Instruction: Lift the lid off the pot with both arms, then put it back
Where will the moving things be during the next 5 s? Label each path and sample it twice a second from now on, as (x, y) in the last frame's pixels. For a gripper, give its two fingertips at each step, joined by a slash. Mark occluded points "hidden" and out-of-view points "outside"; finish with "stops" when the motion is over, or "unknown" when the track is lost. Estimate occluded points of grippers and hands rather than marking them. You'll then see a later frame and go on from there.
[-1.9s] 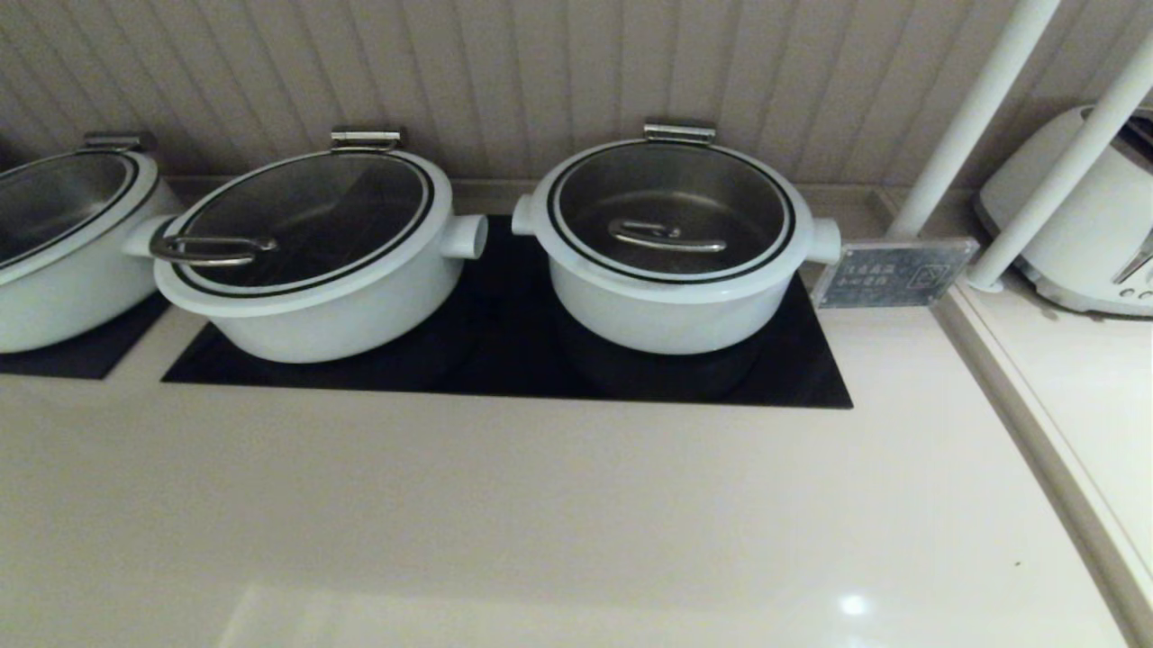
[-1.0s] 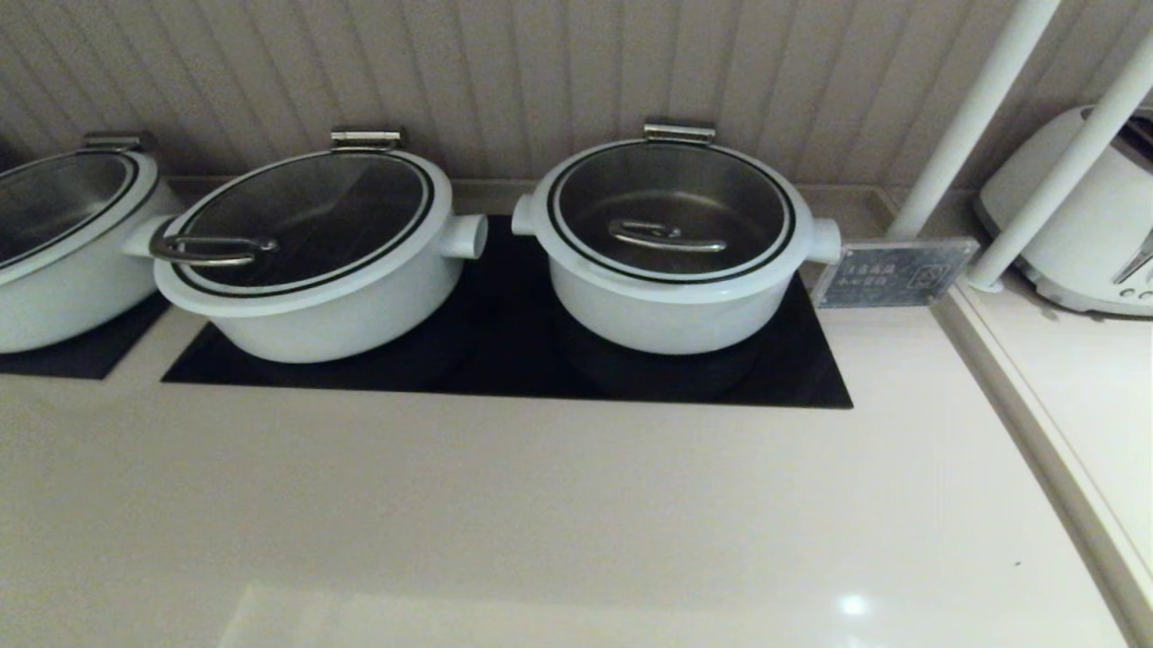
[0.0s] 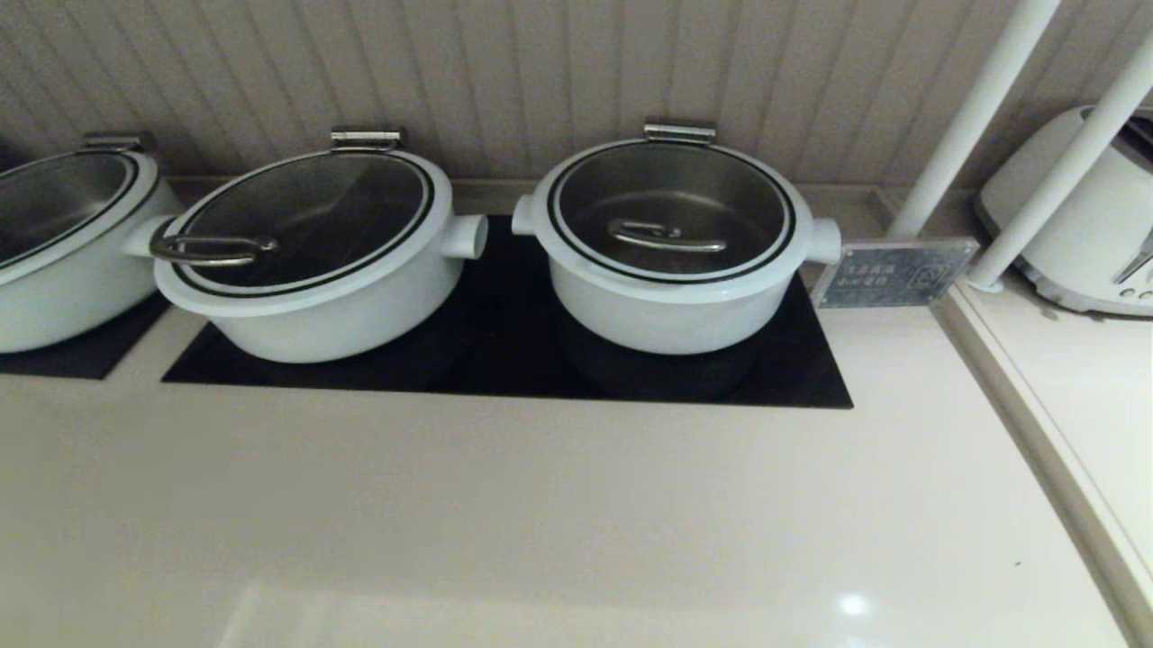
robot's right gripper: outside (1023, 366)/(1024, 362) (776, 279)/(778, 276) (729, 265)/(731, 263) (706, 272)/(709, 270) (670, 250)/(672, 248) (663, 256)/(666, 255) (675, 226)/(677, 224) (680, 187)/(682, 186) (688, 172)/(691, 171) (664, 175)/(667, 173)

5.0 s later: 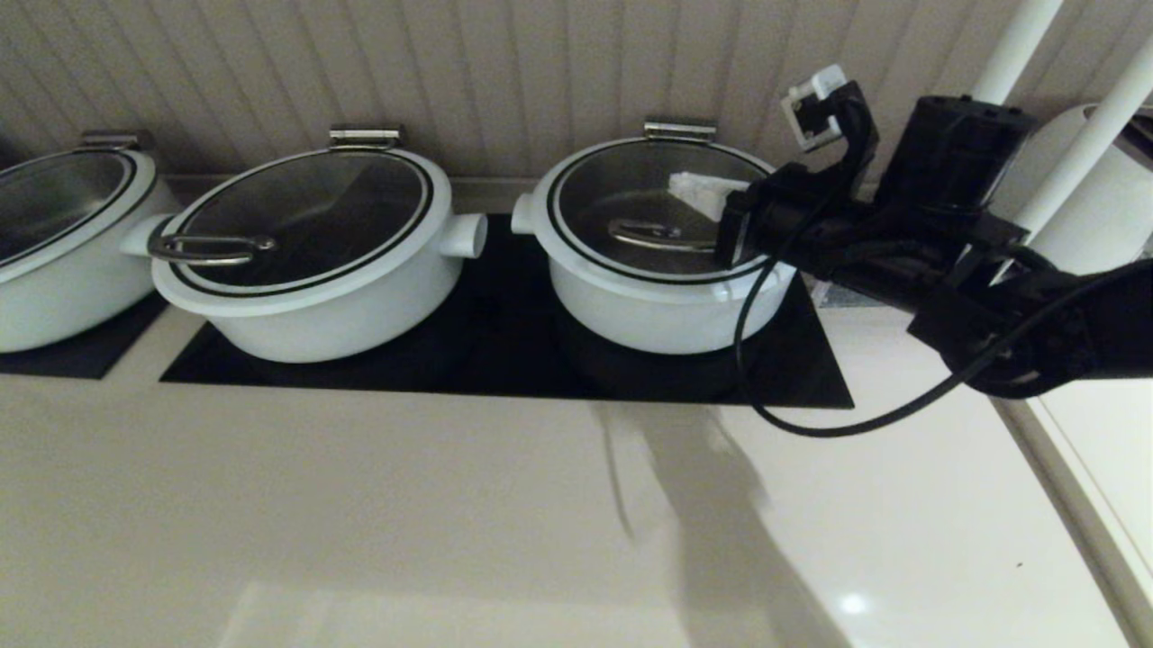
robot's right gripper: (664, 175)/(667, 173) (643, 241)/(646, 239) (638, 256)/(640, 254) (642, 252)/(644, 251) (669, 219)/(672, 218) (657, 273)/(659, 271) (643, 297)/(645, 296) (664, 279)/(666, 277) (663, 250)/(665, 249) (663, 219)/(665, 218) (666, 201)/(668, 200)

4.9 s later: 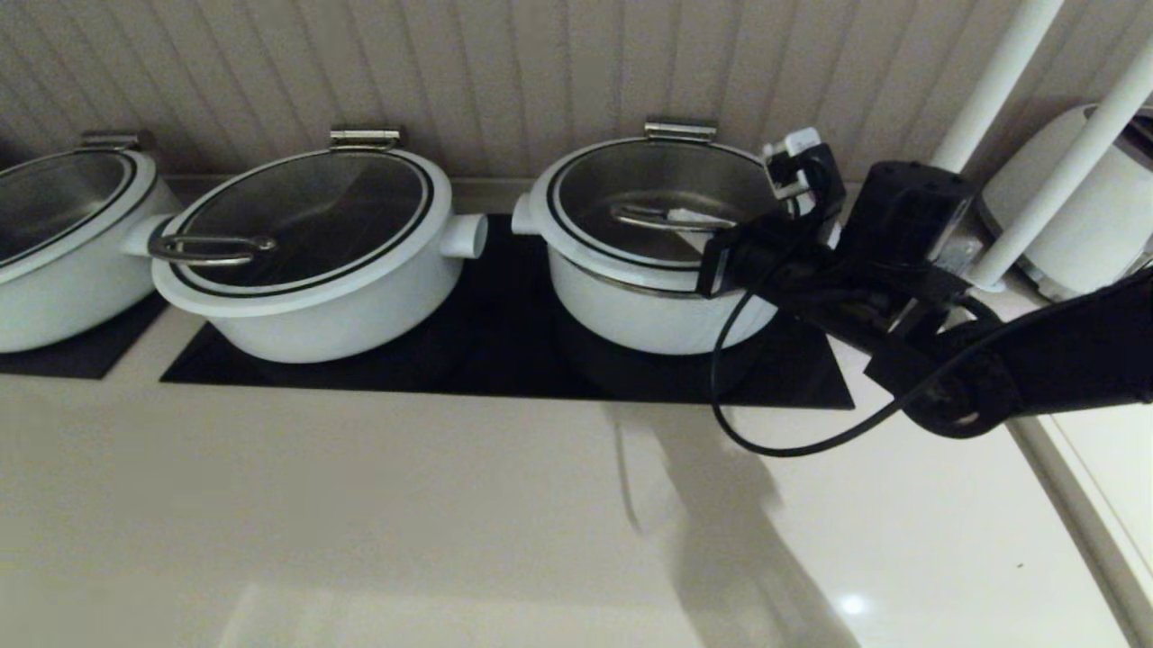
robot's left gripper: outside outside outside (42, 626)/(47, 629) (150, 392)/(154, 395) (356, 321)/(359, 324) (472, 313)/(474, 315) (553, 287)/(556, 289) (568, 316)/(570, 318) (571, 292)/(574, 293) (577, 269)/(579, 271)
robot's right gripper: (664, 208)/(667, 207) (669, 187)/(672, 186) (671, 168)/(674, 167) (672, 165)/(675, 164) (674, 161)/(677, 160) (677, 154)/(680, 154) (683, 160)/(686, 159) (683, 156)/(685, 155) (680, 151)/(682, 150) (689, 134)/(691, 133) (709, 104)/(712, 104)

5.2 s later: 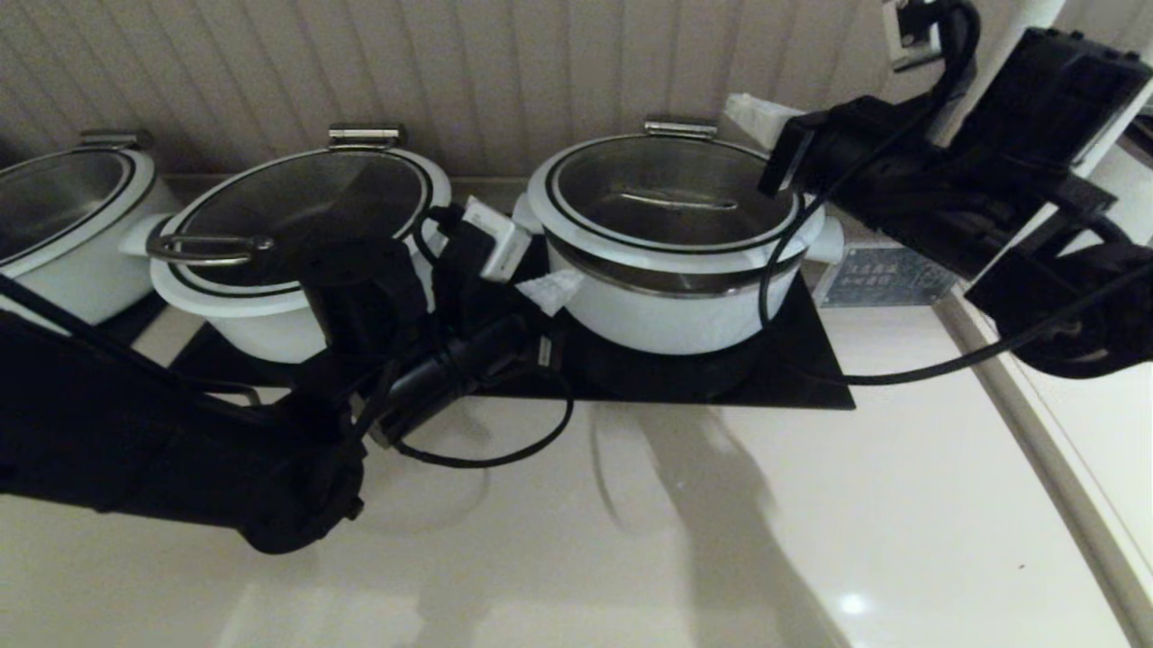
robot's left gripper: (578, 271)/(581, 273) (584, 244)/(587, 246) (589, 225)/(591, 227) (603, 284)/(606, 286) (618, 307)/(621, 309) (624, 286)/(627, 288) (626, 263)/(629, 264) (617, 243)/(619, 244) (613, 224)/(615, 226) (615, 217)/(617, 218) (609, 213)/(612, 214)
robot's right gripper: (723, 94)/(726, 93) (728, 145)/(731, 144) (732, 253)/(735, 252) (746, 273)/(748, 271) (754, 256)/(756, 254) (758, 273)/(760, 271) (763, 287)/(765, 285) (772, 303)/(774, 301) (775, 341)/(777, 339) (756, 381)/(757, 378) (742, 309)/(744, 307)

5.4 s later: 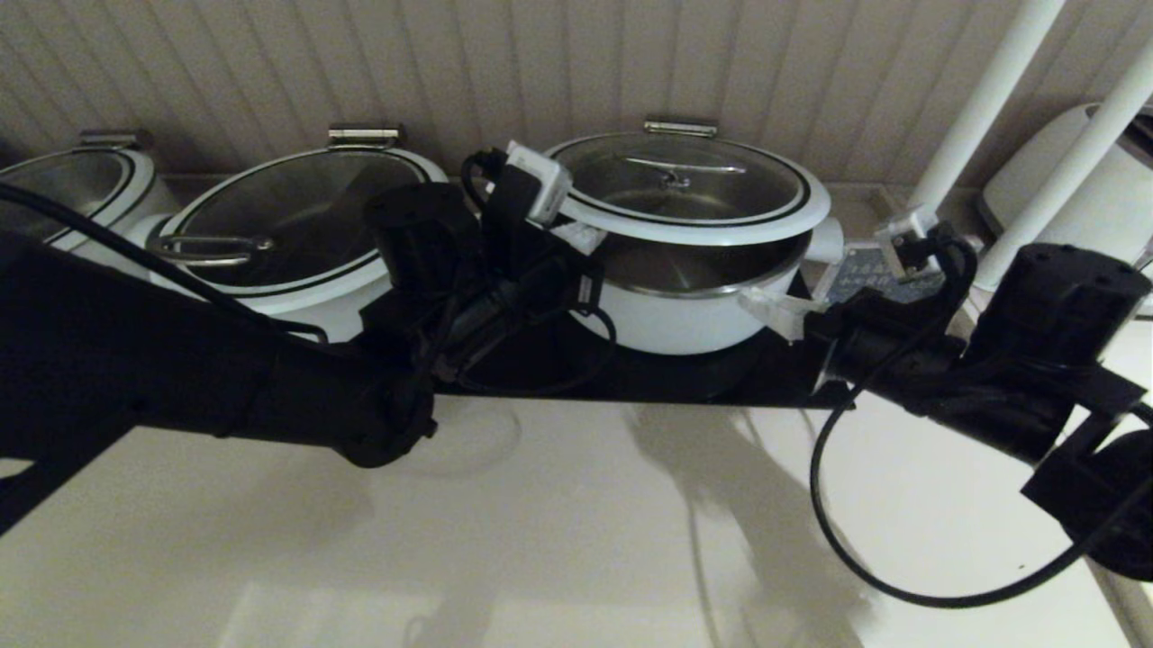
glass pot lid with white rim: (677, 187) (677, 187) (677, 189) (679, 175) (681, 163) (683, 160) (683, 156) (685, 150) (686, 146) stops
robot's left gripper: (607, 213)/(610, 214) (606, 212)/(608, 213) (605, 214)/(607, 215) (603, 233)/(605, 234) (598, 237)/(601, 238) (539, 261)/(542, 263) (394, 291)/(397, 292) (266, 360)/(270, 362) (149, 461)/(154, 462) (19, 599)/(26, 599) outside
robot's right gripper: (735, 289)/(737, 288) (734, 250)/(736, 249) (734, 215)/(737, 214) (736, 182)/(739, 181) (738, 167)/(741, 166) (740, 162)/(742, 161) (742, 153)/(745, 153) (743, 148)/(746, 147) (745, 137)/(748, 136) stops

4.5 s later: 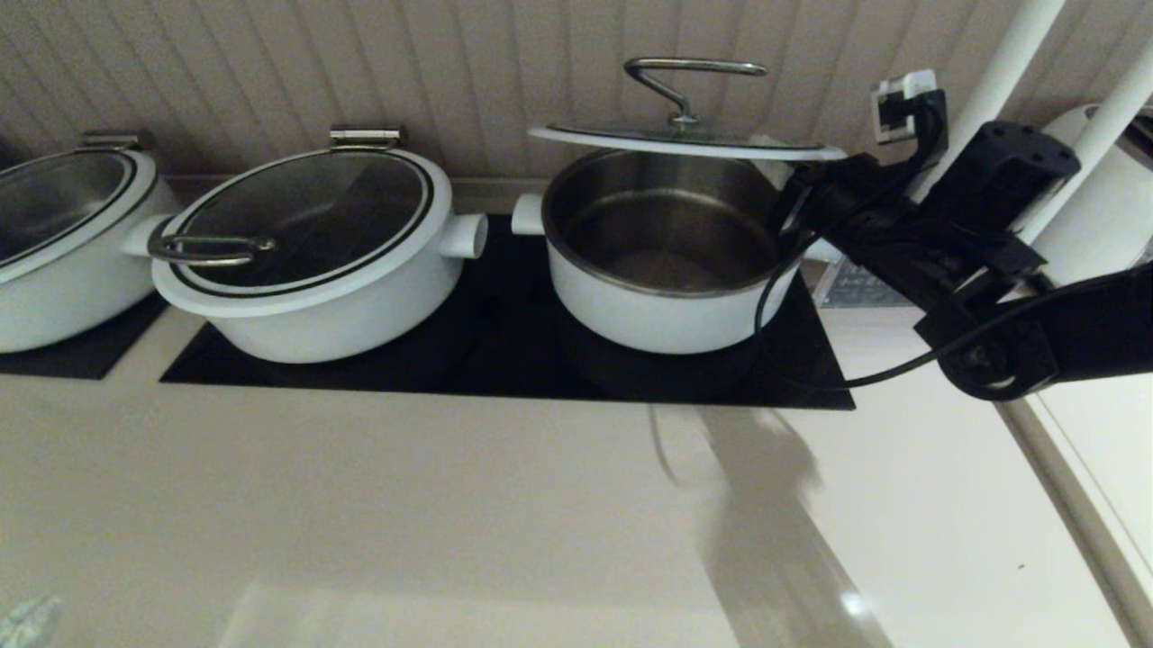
glass pot lid with white rim: (686, 142) (686, 140) (686, 140) (687, 138) (688, 136) (689, 126) (692, 102) (696, 82) (699, 63) (703, 40) (710, 25)
robot's left gripper: (21, 609)/(27, 609) outside outside outside outside outside stops
robot's right gripper: (746, 134)/(749, 134) (747, 132)/(750, 132) (747, 133)/(750, 132) (748, 131)/(751, 130) (750, 127)/(753, 126) (753, 119)/(756, 118) (760, 82)/(763, 82) (766, 60)/(769, 59) (786, 40)/(789, 39) (806, 15)/(809, 14) outside

